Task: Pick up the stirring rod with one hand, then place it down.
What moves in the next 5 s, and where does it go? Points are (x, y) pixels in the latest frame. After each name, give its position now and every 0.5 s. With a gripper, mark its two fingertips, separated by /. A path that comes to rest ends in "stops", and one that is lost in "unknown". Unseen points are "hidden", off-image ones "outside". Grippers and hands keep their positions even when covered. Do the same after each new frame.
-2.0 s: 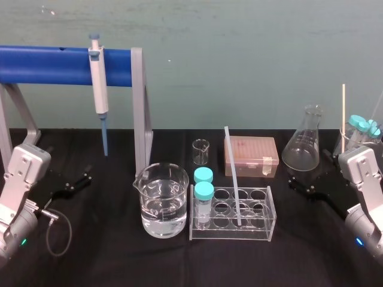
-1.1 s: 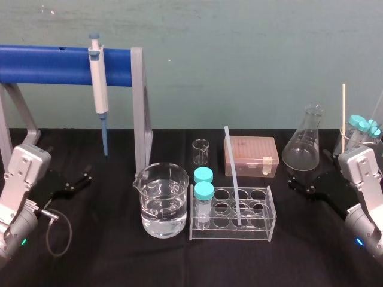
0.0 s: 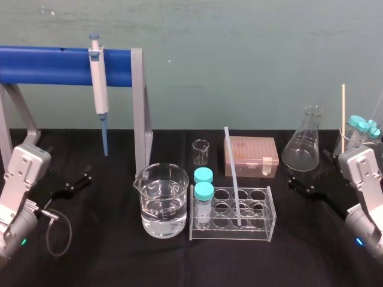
white stirring rod: (233, 176) (233, 176) (233, 176) (233, 176) (233, 176) (233, 176) (233, 176) (233, 177) (232, 170) (237, 159) (255, 130)
robot's right gripper: (288, 170)/(321, 153) (274, 150)/(307, 135) (232, 144)/(261, 132) (211, 148)/(239, 137) (205, 155)/(233, 145) (207, 154)/(231, 145) (214, 151)/(225, 147) (220, 150)/(223, 150) (219, 144)/(222, 143) (226, 139)/(229, 138) (255, 90)/(258, 89)

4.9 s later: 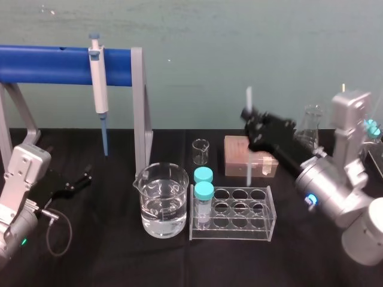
white stirring rod: (249, 136) (278, 104) (282, 104) (280, 108) (279, 109) (278, 110) (277, 111) (276, 112) (269, 120) (262, 129) (253, 139)
robot's right gripper: (245, 105)/(248, 104) (279, 70)/(282, 69) (276, 77)/(279, 76) (274, 82)/(277, 81) (273, 82)/(276, 81) (272, 84)/(276, 83) (270, 85)/(273, 84) (268, 86)/(272, 85) (269, 86)/(272, 85) (255, 101)/(258, 99) (242, 115)/(245, 114)

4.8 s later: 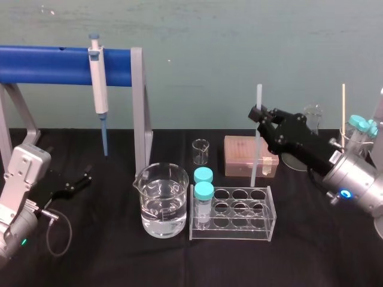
white stirring rod: (257, 135) (245, 144) (237, 153) (234, 162) (234, 168) (235, 172) (235, 173) (232, 175) (229, 178) stops
robot's right gripper: (249, 111)/(251, 109) (234, 122)/(236, 120) (227, 131)/(229, 129) (226, 138)/(228, 137) (223, 150)/(225, 148) (225, 151)/(228, 149) (225, 150)/(228, 148) (218, 153)/(231, 143) (215, 153)/(239, 136) (279, 132)/(313, 125) (285, 142)/(319, 136)

